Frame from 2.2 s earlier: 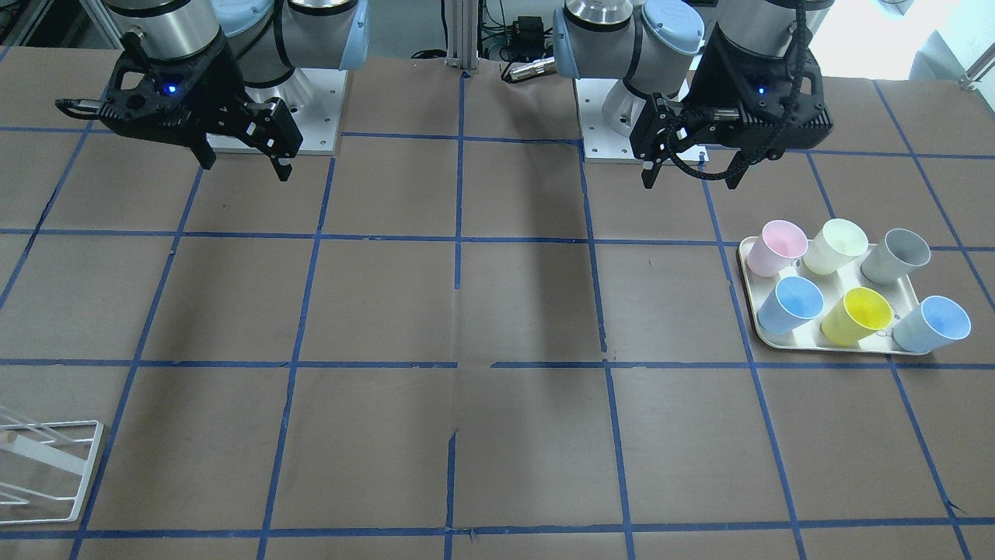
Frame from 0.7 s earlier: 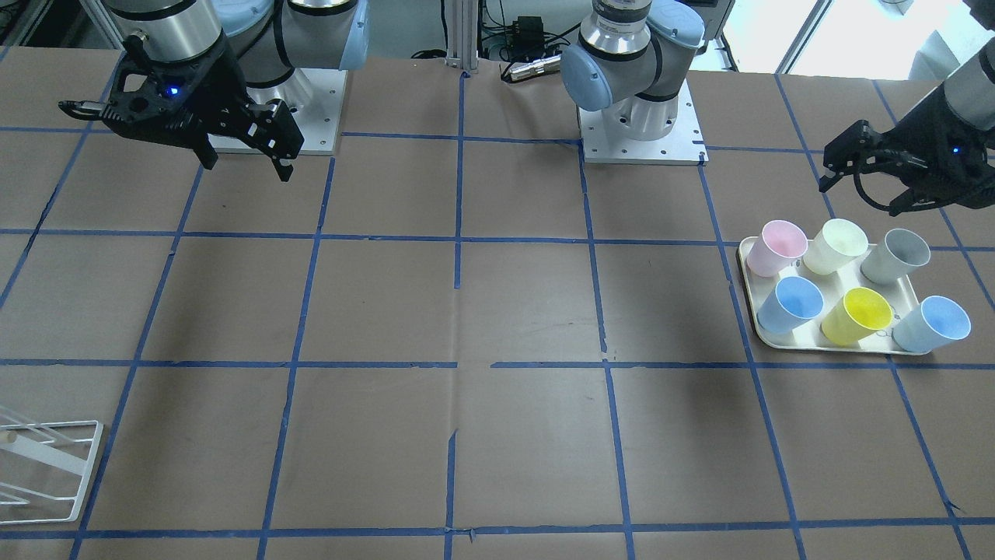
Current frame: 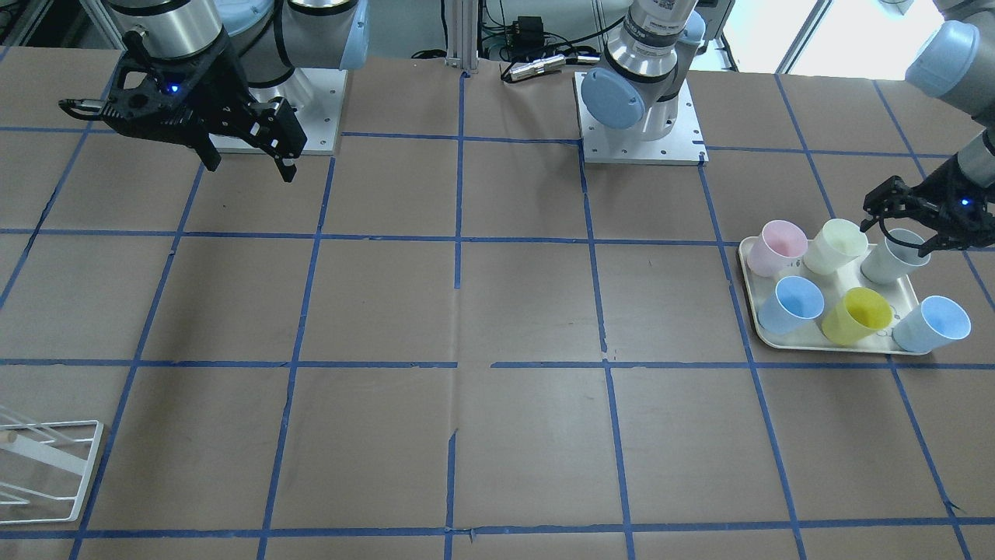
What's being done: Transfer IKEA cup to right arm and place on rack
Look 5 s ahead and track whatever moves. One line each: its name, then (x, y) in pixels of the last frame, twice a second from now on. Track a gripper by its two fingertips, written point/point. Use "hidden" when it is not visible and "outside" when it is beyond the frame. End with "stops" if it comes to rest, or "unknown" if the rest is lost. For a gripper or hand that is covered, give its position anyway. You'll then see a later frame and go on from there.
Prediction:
white plastic cup: (836, 246) (835, 246) (834, 246) (832, 246) (832, 245) (833, 244) (833, 243) (803, 225) (759, 201) (715, 176) (617, 149)
robot's left gripper: (919, 253)/(865, 230) (908, 263)/(857, 241) (903, 266)/(853, 243) (897, 268)/(849, 241) (884, 269)/(840, 241) (865, 265)/(844, 251) (854, 256)/(853, 255) (879, 245)/(878, 244) (867, 215)/(866, 214) (738, 190)/(737, 189) (596, 155)/(596, 154)
robot's right gripper: (289, 176)/(222, 166) (351, 162)/(295, 170) (394, 131)/(354, 161) (402, 112)/(383, 157) (388, 99)/(391, 150) (381, 87)/(396, 146) stops

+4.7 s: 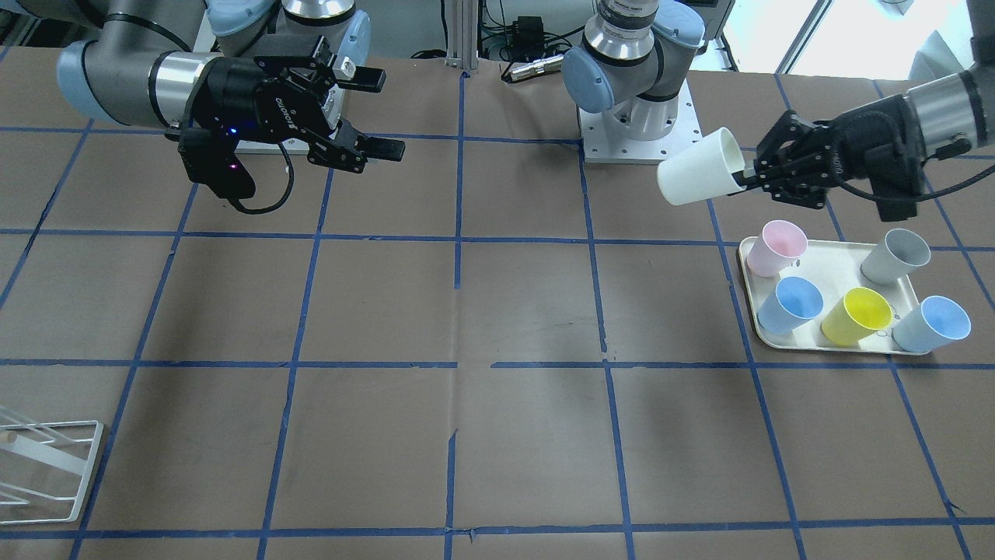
white plastic cup: (701, 168) (579, 140) (465, 115) (450, 107) (435, 100) (432, 99) (431, 98) (431, 98) (431, 98) (417, 106) (360, 140)
robot's left gripper: (698, 182)/(697, 181) (555, 144)/(555, 142) (478, 139)/(478, 137) (451, 131)/(451, 129) (449, 127)/(449, 126) (448, 126)/(448, 124) (448, 125)/(448, 123) (448, 125)/(448, 123) (448, 126)/(448, 124) (450, 135)/(450, 114) (470, 156)/(470, 96)
robot's right gripper: (381, 85)/(401, 148) (381, 92)/(401, 152) (381, 95)/(401, 154) (393, 99)/(411, 155) (397, 93)/(413, 149) (403, 90)/(414, 145) (406, 67)/(415, 125) (408, 73)/(416, 124) (414, 80)/(420, 121) (399, 85)/(407, 126) (340, 117)/(348, 154)

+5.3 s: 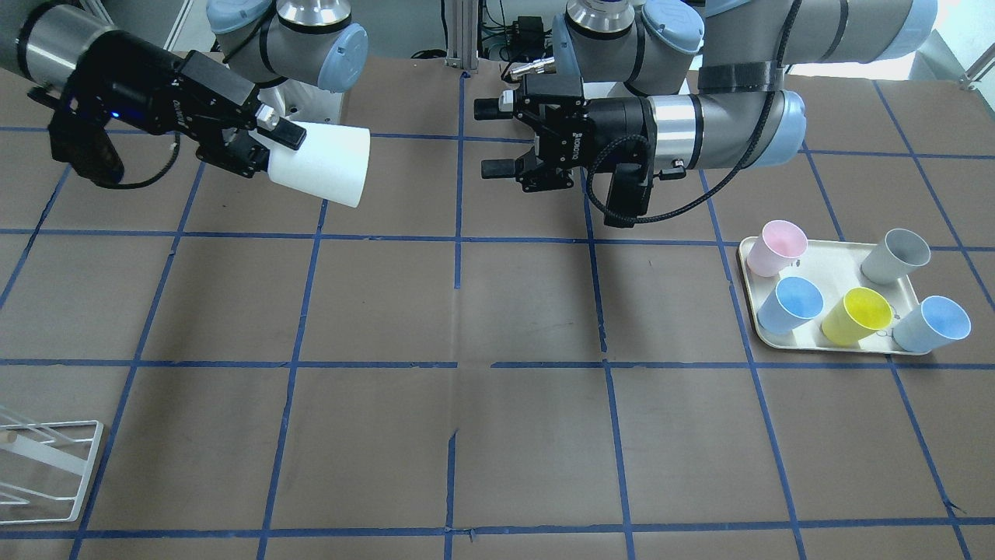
white plastic cup: (320, 163) (214, 208) (107, 253) (48, 293) (29, 329) (10, 364) (9, 378) (14, 386) stops
robot's left gripper: (484, 176)/(473, 124) (569, 258)/(525, 229) (686, 264)/(616, 249) (722, 206)/(643, 202) (725, 188)/(646, 187) (725, 202)/(648, 198) stops
robot's right gripper: (292, 147)/(288, 175) (222, 176)/(193, 192) (128, 223)/(76, 232) (47, 289)/outside (0, 335)/outside (1, 351)/outside (0, 360)/outside (10, 368)/outside (13, 372)/outside (16, 373)/outside (22, 375)/outside

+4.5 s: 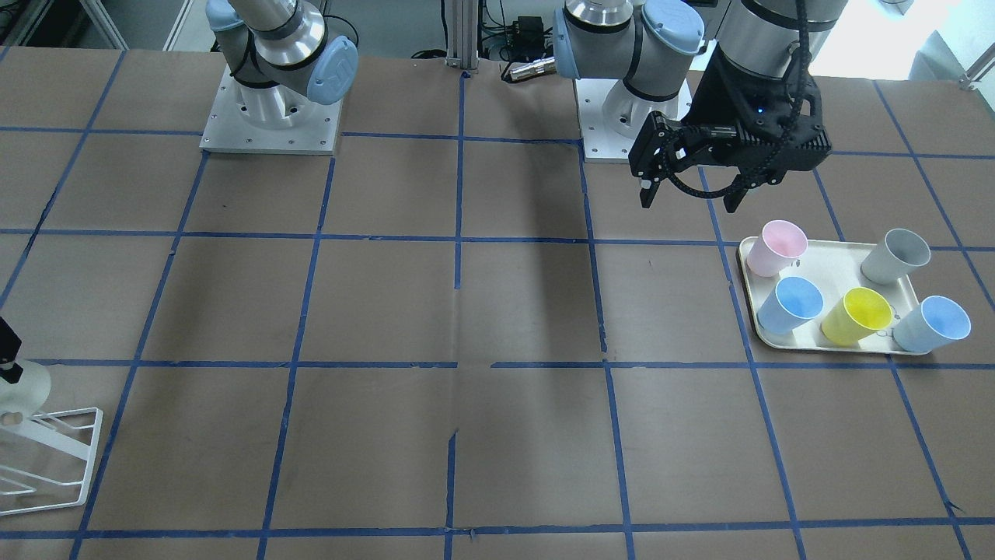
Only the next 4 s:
robot's right gripper: (16, 373)/outside (22, 376)/outside (26, 372)/outside (21, 350)/outside (55, 264)/outside (147, 202)/(75, 200) (238, 166)/(165, 161) (283, 161)/(211, 156) (272, 168)/(200, 163)

